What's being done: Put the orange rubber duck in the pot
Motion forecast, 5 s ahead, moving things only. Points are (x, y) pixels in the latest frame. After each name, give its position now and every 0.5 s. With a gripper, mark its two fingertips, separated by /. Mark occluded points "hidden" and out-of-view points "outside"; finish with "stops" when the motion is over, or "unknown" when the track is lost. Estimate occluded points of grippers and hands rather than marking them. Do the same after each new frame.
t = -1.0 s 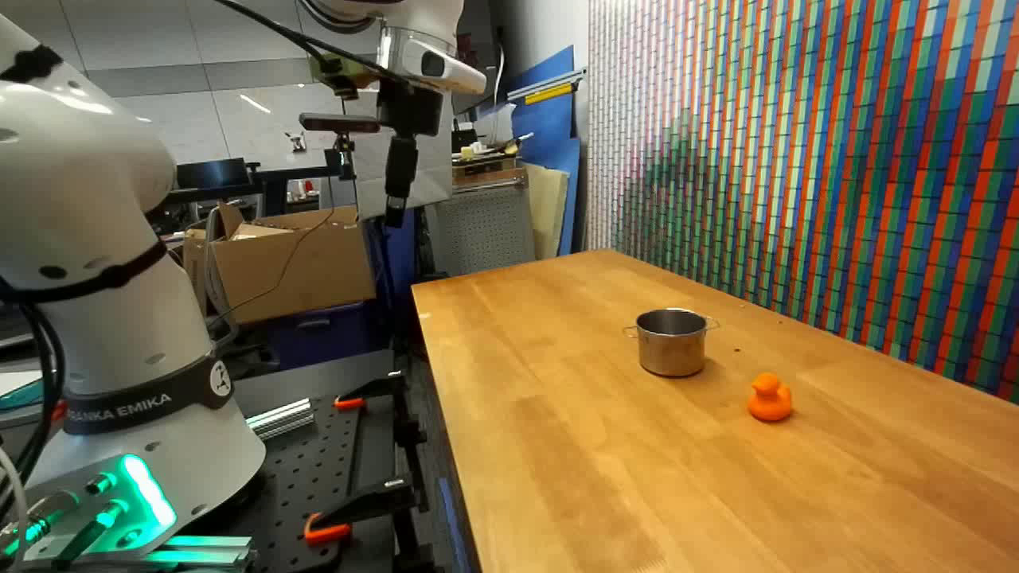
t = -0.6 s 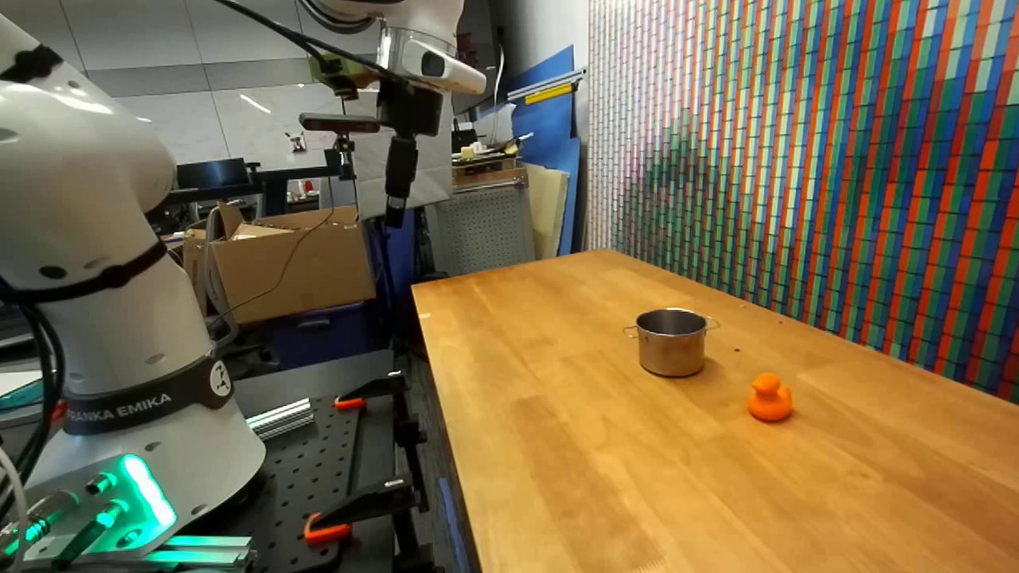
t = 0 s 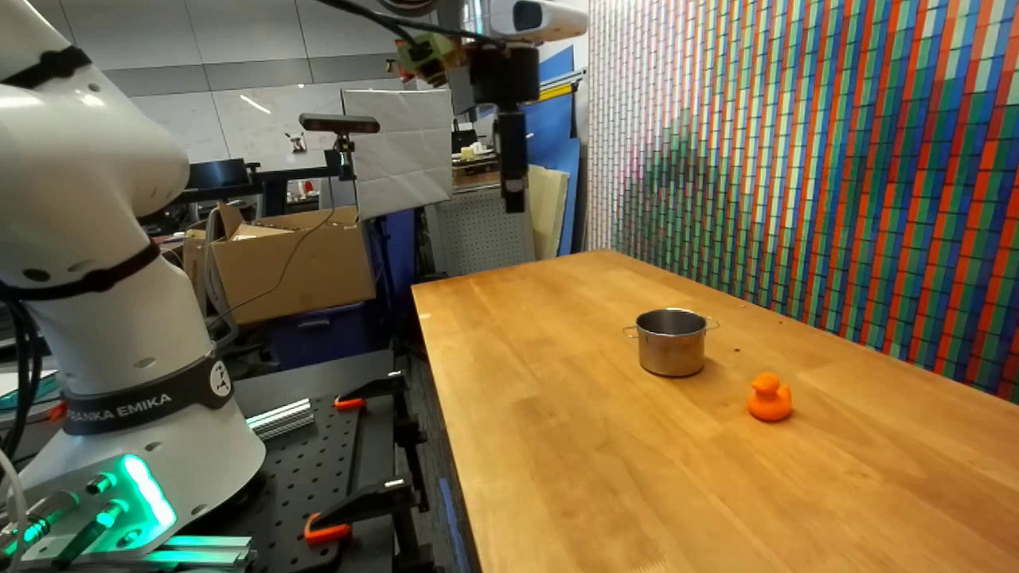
orange rubber duck: (771, 399) (771, 399) (771, 399) (771, 399) (771, 399) (771, 400) (772, 400) (772, 399) (775, 368) (738, 286) (683, 280)
gripper: (518, 212)/(512, 199) (674, 256)/(645, 238) (823, 336)/(755, 315) (861, 409)/(788, 372) (835, 370)/(772, 335) (819, 387)/(758, 349) (794, 415)/(737, 374) (781, 432)/(754, 412) (783, 396)/(757, 380) (745, 312)/(723, 299) (687, 304)/(670, 291)

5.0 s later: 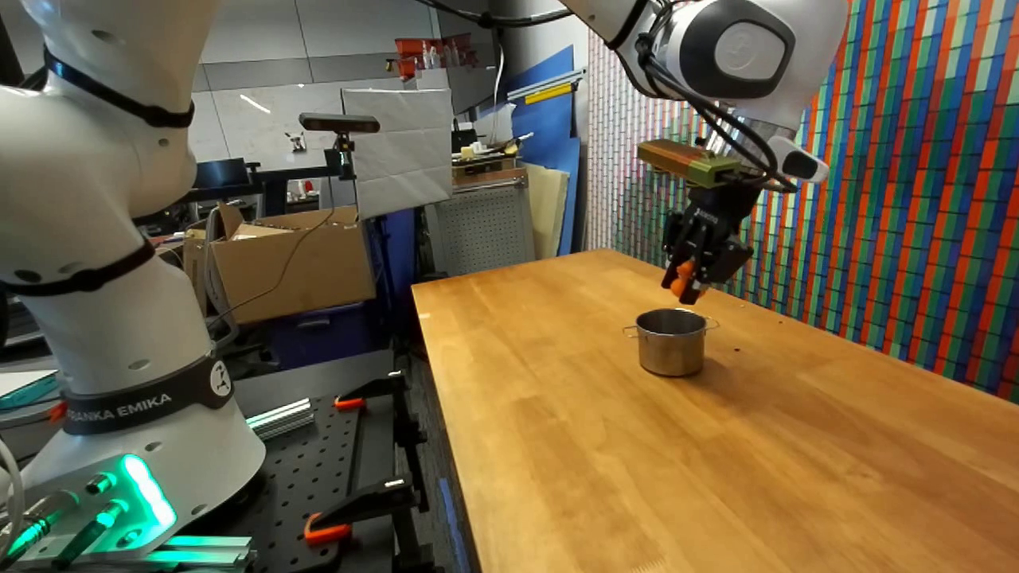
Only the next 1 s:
orange rubber duck: (683, 280) (671, 344) (669, 350)
gripper: (687, 304)/(670, 291) (689, 317)/(656, 290) (750, 288)/(704, 266)

